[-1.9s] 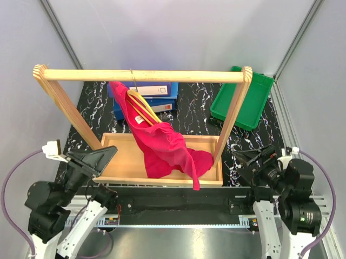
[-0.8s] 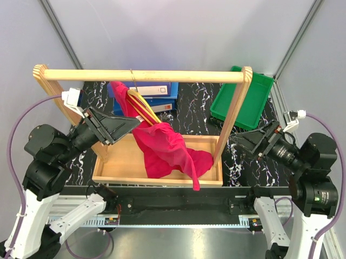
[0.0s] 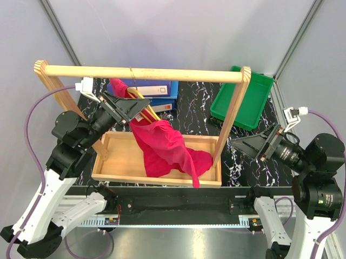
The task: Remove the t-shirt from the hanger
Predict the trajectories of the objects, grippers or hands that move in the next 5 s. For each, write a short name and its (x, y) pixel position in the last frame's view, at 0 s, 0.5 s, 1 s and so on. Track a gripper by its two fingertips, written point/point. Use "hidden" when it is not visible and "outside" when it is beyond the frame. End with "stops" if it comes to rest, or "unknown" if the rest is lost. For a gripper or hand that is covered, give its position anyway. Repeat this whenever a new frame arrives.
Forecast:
red t-shirt: (161, 141) (161, 141) (160, 141) (159, 141) (161, 145) (164, 154) (169, 151) (180, 152) (183, 153) (182, 152) (185, 152)
yellow hanger: (143, 106) (144, 106) (143, 105) (140, 103) (133, 113) (138, 125) (161, 118) (177, 119) (181, 118) (174, 117) (161, 116)
robot's left gripper: (147, 100)/(150, 98) (149, 99)/(150, 97) (151, 98)/(152, 96) (148, 96)/(149, 94) (140, 106)/(139, 106) (144, 119)/(144, 118) (167, 111)/(168, 108) (185, 112)/(186, 109) (191, 112)/(192, 109) (180, 108)/(181, 105) (165, 102)/(165, 99)
robot's right gripper: (231, 140)/(236, 141) (230, 142)/(235, 142) (230, 145)/(235, 144) (229, 147)/(234, 146) (228, 148)/(233, 146) (225, 156)/(230, 155) (223, 156)/(227, 159) (221, 162)/(225, 165) (220, 168)/(222, 169) (223, 174)/(223, 174) (233, 176)/(233, 176)

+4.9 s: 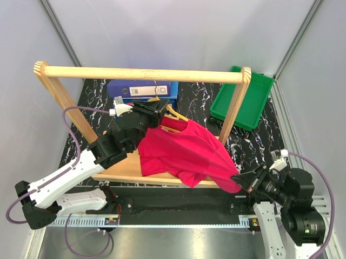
red t-shirt: (185, 152) (185, 152) (186, 153) (184, 152) (182, 147) (178, 149) (176, 152) (177, 155) (177, 158) (178, 161) (179, 161)
yellow hanger: (161, 116) (156, 116) (154, 116) (153, 115) (154, 111) (151, 108) (163, 115) (175, 121) (185, 131) (197, 140) (205, 144)
robot's left gripper: (166, 103)/(167, 100) (153, 100)/(152, 97) (151, 103)/(150, 99) (148, 102)/(147, 99) (152, 97)/(150, 93) (143, 93)/(141, 90) (164, 94)/(162, 90) (176, 99)/(175, 96) (187, 113)/(187, 109) (198, 122)/(199, 118) (208, 125)/(210, 122)
robot's right gripper: (232, 177)/(232, 177) (248, 179)/(248, 179) (246, 179)/(246, 179) (245, 177)/(245, 177) (233, 171)/(233, 171) (235, 174)/(235, 174) (223, 160)/(223, 160) (217, 157)/(221, 158) (221, 163)/(227, 161) (222, 160)/(227, 157) (221, 162)/(224, 160)

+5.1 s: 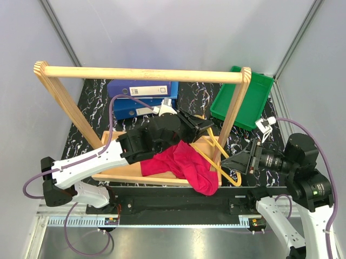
red t-shirt: (180, 161) (180, 161) (178, 157) (177, 157) (176, 158) (175, 159) (171, 159) (171, 162) stops
robot's left gripper: (209, 126)/(211, 122) (208, 124)/(210, 121) (186, 127)/(192, 120) (169, 128)/(180, 128) (170, 128)/(177, 130) (159, 123)/(159, 123) (136, 116)/(136, 116) (135, 121)/(146, 119) (169, 137)/(173, 133) (208, 147)/(213, 145) (225, 151)/(229, 148)
robot's right gripper: (221, 162)/(223, 161) (221, 161)/(221, 161) (223, 158)/(223, 158) (223, 158)/(223, 158) (224, 162)/(224, 162) (226, 166)/(226, 166) (232, 173)/(232, 173) (233, 170)/(233, 170) (231, 163)/(231, 163) (232, 159)/(232, 159) (233, 161)/(233, 161)

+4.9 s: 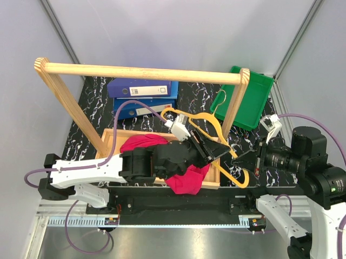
yellow hanger: (207, 139) (209, 143) (209, 142) (201, 142) (190, 145) (205, 137) (219, 130) (223, 126) (226, 125) (224, 123) (223, 119)
robot's left gripper: (224, 151)/(229, 147) (230, 152)/(234, 149) (233, 153)/(235, 152) (228, 153)/(229, 152) (204, 160)/(205, 160) (221, 163)/(221, 163) (237, 148)/(238, 148) (237, 138)/(237, 137) (240, 145)/(240, 145) (223, 155)/(224, 149) (174, 157)/(179, 155)
robot's right gripper: (233, 161)/(233, 161) (234, 165)/(234, 165) (234, 166)/(234, 166) (230, 169)/(238, 165) (238, 161)/(254, 161) (238, 154)/(253, 159) (240, 156)/(254, 162) (239, 156)/(253, 162) (238, 157)/(252, 163) stops

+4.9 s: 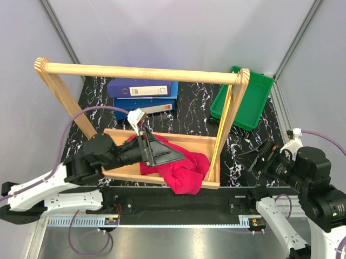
red t-shirt: (170, 162) (170, 162) (170, 163) (171, 163) (174, 161) (191, 143) (202, 133) (202, 130) (202, 129) (214, 119) (233, 97)
robot's left gripper: (181, 156)/(184, 154) (156, 163)/(174, 160) (159, 163)/(177, 161) (169, 167)/(185, 163) (177, 164)/(177, 164) (200, 121)/(200, 121) (205, 111)/(205, 111) (211, 104)/(211, 104) (210, 108)/(212, 104) (181, 117)/(189, 110) (158, 145)/(169, 143)
robot's right gripper: (236, 157)/(250, 164) (234, 153)/(247, 166) (242, 153)/(253, 170) (236, 150)/(249, 167) (237, 134)/(248, 151) (220, 110)/(229, 123) (216, 107)/(221, 117) (205, 118)/(210, 124) (207, 120)/(208, 120) (218, 105)/(218, 105) (240, 72)/(241, 73)

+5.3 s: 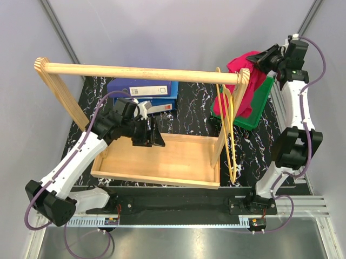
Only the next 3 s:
red t-shirt: (241, 86) (247, 86) (247, 93) stops
robot's left gripper: (153, 145)/(164, 144) (148, 139)/(161, 138) (149, 137)/(163, 135) (148, 141)/(161, 139) (148, 149)/(160, 149) (153, 161)/(163, 161) (159, 171)/(163, 168)
robot's right gripper: (249, 59)/(249, 60) (245, 68)/(245, 68) (243, 93)/(243, 94) (241, 88)/(251, 99) (237, 99)/(252, 111) (231, 126)/(245, 139) (227, 148)/(232, 161)

